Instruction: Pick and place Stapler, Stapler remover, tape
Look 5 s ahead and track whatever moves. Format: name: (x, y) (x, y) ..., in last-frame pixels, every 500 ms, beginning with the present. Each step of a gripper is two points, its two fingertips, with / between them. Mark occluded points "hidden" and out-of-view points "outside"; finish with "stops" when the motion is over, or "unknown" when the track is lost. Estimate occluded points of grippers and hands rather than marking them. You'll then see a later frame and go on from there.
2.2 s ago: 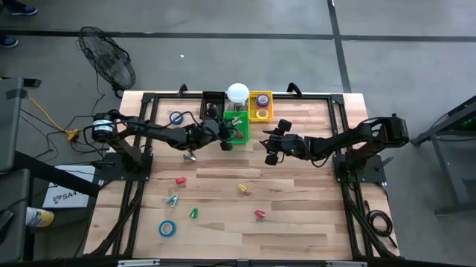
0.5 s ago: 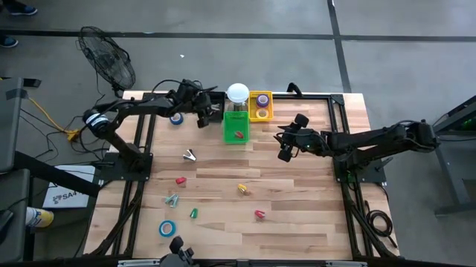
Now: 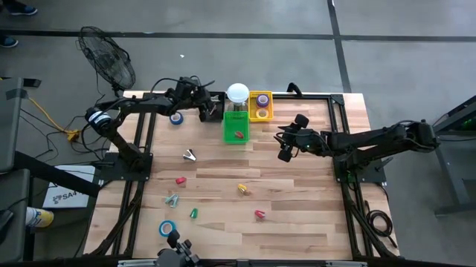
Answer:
robot's left gripper: (213, 97)/(214, 101) (213, 95)/(214, 99) (217, 98)/(218, 101) (216, 98)/(219, 104) (212, 94)/(215, 104) (202, 116)/(201, 127) (199, 137)/(193, 147) (192, 125)/(188, 136) (181, 113)/(183, 123) (177, 115)/(181, 125) (178, 119)/(181, 126)

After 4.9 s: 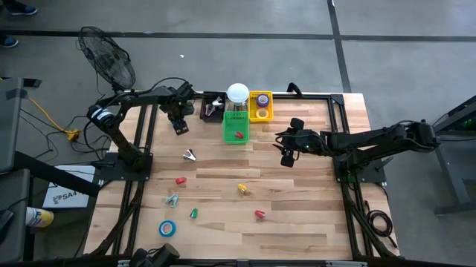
dark blue tape roll: hidden hidden hidden (208, 122) (234, 128) stops
robot's left gripper: (178, 118)/(181, 127) (179, 122)/(179, 124) (183, 121)/(183, 122) (208, 126)/(208, 128) (233, 132)/(232, 134) (235, 132)/(234, 134) stops
robot's right gripper: (273, 144)/(275, 135) (273, 144)/(275, 135) (270, 144)/(272, 134) (265, 141)/(267, 131) (256, 135)/(258, 125) (242, 134)/(245, 123) (238, 127)/(242, 117) (239, 127)/(241, 118) (239, 126)/(240, 123) stops

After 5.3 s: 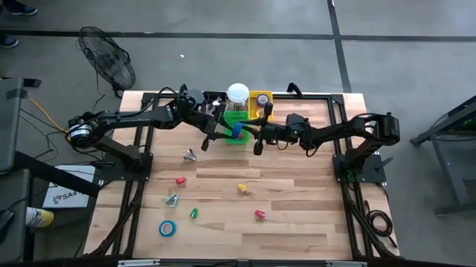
dark blue tape roll: (237, 131) (239, 126) (241, 122) (248, 115) (257, 107) (262, 103) (262, 107) (264, 111) stops
robot's left gripper: (237, 132)/(235, 137) (238, 124)/(235, 132) (231, 112)/(230, 121) (219, 108)/(218, 116) (216, 112)/(214, 119) (214, 113)/(213, 121) (213, 114)/(212, 122) (212, 115)/(210, 123) (210, 116)/(209, 124) (194, 123)/(193, 131) (196, 130)/(193, 137)
robot's right gripper: (239, 126)/(239, 125) (240, 123)/(240, 122) (243, 120)/(243, 119) (261, 104)/(261, 102) (270, 98)/(271, 97) (268, 102)/(268, 101) (266, 106)/(266, 105) (267, 108)/(268, 107) (266, 109)/(268, 104) (272, 106)/(276, 101) (287, 119)/(290, 114)

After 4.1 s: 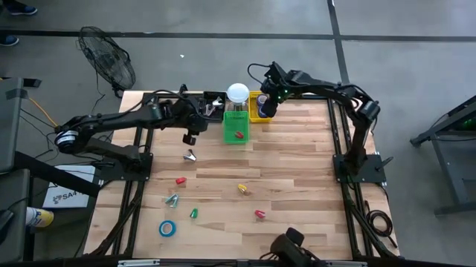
robot's left gripper: (208, 117)/(206, 125) (193, 125)/(191, 132) (197, 132)/(193, 139) (194, 137)/(186, 148) (193, 145)/(184, 157) (194, 148)/(185, 160) (193, 148)/(185, 160) (192, 151)/(186, 158) (191, 152)/(188, 156) (192, 147)/(190, 151) (203, 126)/(201, 130)
robot's right gripper: (266, 107)/(269, 102) (275, 109)/(279, 103) (289, 121)/(293, 116) (295, 128)/(299, 123) stops

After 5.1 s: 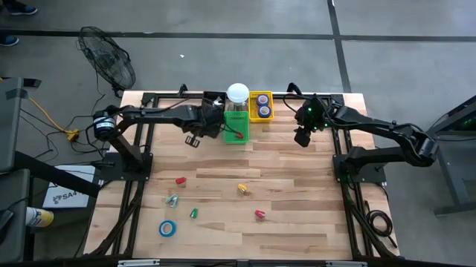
robot's left gripper: (204, 122)/(203, 126) (208, 107)/(207, 111) (212, 107)/(212, 111) (213, 109)/(213, 114) (212, 107)/(213, 115) (212, 106)/(213, 115) (213, 103)/(214, 116) (206, 102)/(206, 116) (193, 119)/(193, 133) (183, 138)/(186, 152) (178, 157)/(183, 170)

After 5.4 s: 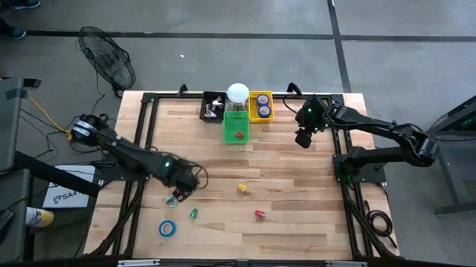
robot's left gripper: (171, 176)/(179, 188) (165, 187)/(176, 198) (167, 194)/(179, 204) (167, 196)/(179, 205) (165, 196)/(176, 205) (167, 197)/(178, 206) (167, 199)/(178, 208) (169, 203)/(177, 209) (171, 204)/(175, 207) (172, 203)/(176, 206) (173, 198)/(176, 201)

